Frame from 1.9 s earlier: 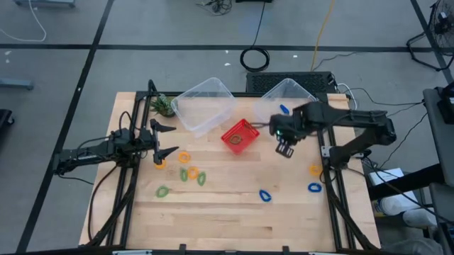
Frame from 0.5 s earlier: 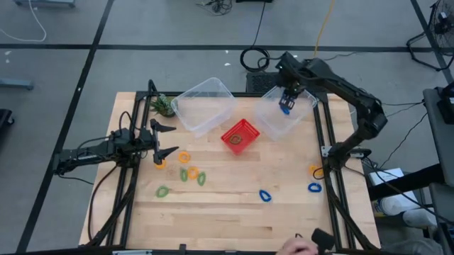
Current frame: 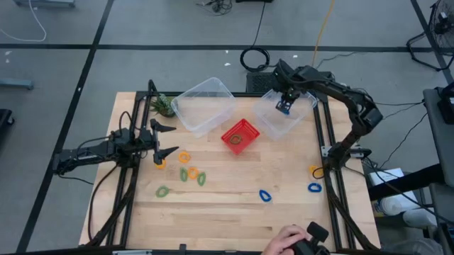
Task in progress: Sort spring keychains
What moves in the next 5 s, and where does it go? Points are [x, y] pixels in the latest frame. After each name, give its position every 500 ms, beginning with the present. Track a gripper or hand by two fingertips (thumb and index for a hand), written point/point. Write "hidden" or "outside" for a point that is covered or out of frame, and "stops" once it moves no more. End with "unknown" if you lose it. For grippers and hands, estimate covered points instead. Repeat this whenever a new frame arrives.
human hand: [293, 252]/[306, 237] [287, 254]/[299, 240] [278, 254]/[289, 242] [277, 254]/[287, 242] [290, 254]/[300, 253] outside outside outside outside outside outside
robot's right gripper: [287, 99]/[287, 99] [284, 108]/[284, 107] [280, 113]/[280, 113] [278, 115]/[280, 113] [277, 111]/[283, 103] [278, 115]/[288, 101] [285, 131]/[294, 115] [294, 156]/[303, 140] [302, 188]/[308, 170] [318, 200]/[320, 181] [319, 201]/[318, 182]

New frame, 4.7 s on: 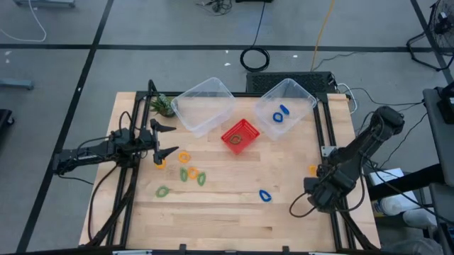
robot's right gripper: [320, 201]/[320, 182] [317, 203]/[315, 185] [313, 204]/[312, 186] [314, 203]/[312, 186] [312, 196]/[311, 189] [305, 191]/[305, 191] [297, 177]/[297, 177] [279, 160]/[279, 160] [270, 128]/[270, 128] [276, 107]/[276, 106] [276, 103]/[276, 103]

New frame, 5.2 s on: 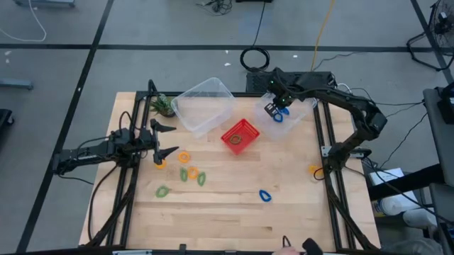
robot's right gripper: [277, 104]/[277, 104] [274, 110]/[274, 110] [271, 110]/[275, 107] [269, 110]/[276, 104] [271, 111]/[278, 102] [272, 137]/[276, 123] [277, 169]/[275, 153] [279, 188]/[276, 171] [273, 200]/[270, 184] [272, 205]/[271, 191] [269, 208]/[268, 195]

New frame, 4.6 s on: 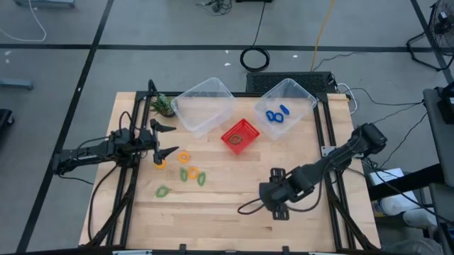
robot's right gripper: [271, 205]/[271, 192] [267, 207]/[267, 194] [264, 208]/[264, 196] [262, 207]/[263, 195] [261, 202]/[261, 202] [264, 191]/[264, 191] [273, 167]/[273, 167] [280, 146]/[280, 146] [283, 119]/[283, 119] [289, 100]/[289, 100] [288, 84]/[288, 84]

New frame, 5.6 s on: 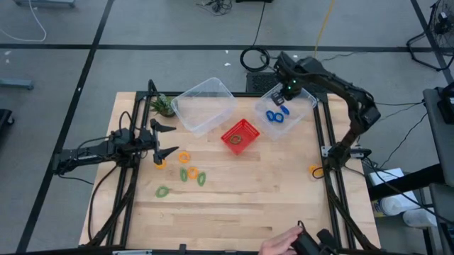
human hand: [294, 251]/[302, 229] [286, 254]/[293, 234] outside outside outside outside outside outside outside outside outside
robot's right gripper: [287, 98]/[287, 98] [284, 108]/[284, 108] [280, 115]/[280, 114] [276, 112]/[281, 106] [272, 117]/[278, 105] [274, 155]/[276, 140] [283, 177]/[286, 162] [299, 185]/[302, 171] [312, 184]/[312, 170] [317, 184]/[316, 170] [313, 182]/[314, 172]

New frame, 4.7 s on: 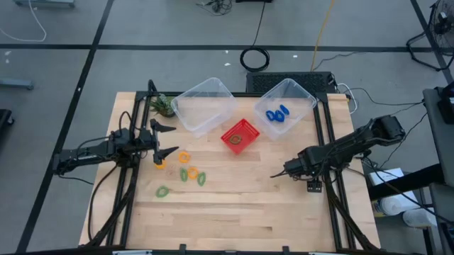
orange spring keychain: hidden hidden hidden hidden hidden [223, 139] [220, 109] [221, 87] [214, 90] [216, 98] [215, 96]
robot's right gripper: [316, 184]/[316, 170] [312, 178]/[313, 174] [293, 173]/[293, 173] [252, 177]/[252, 177] [234, 170]/[234, 170] [219, 142]/[219, 142] [217, 113]/[217, 113] [218, 91]/[218, 91] [212, 92]/[212, 92] [213, 101]/[213, 101] [211, 102]/[214, 97]

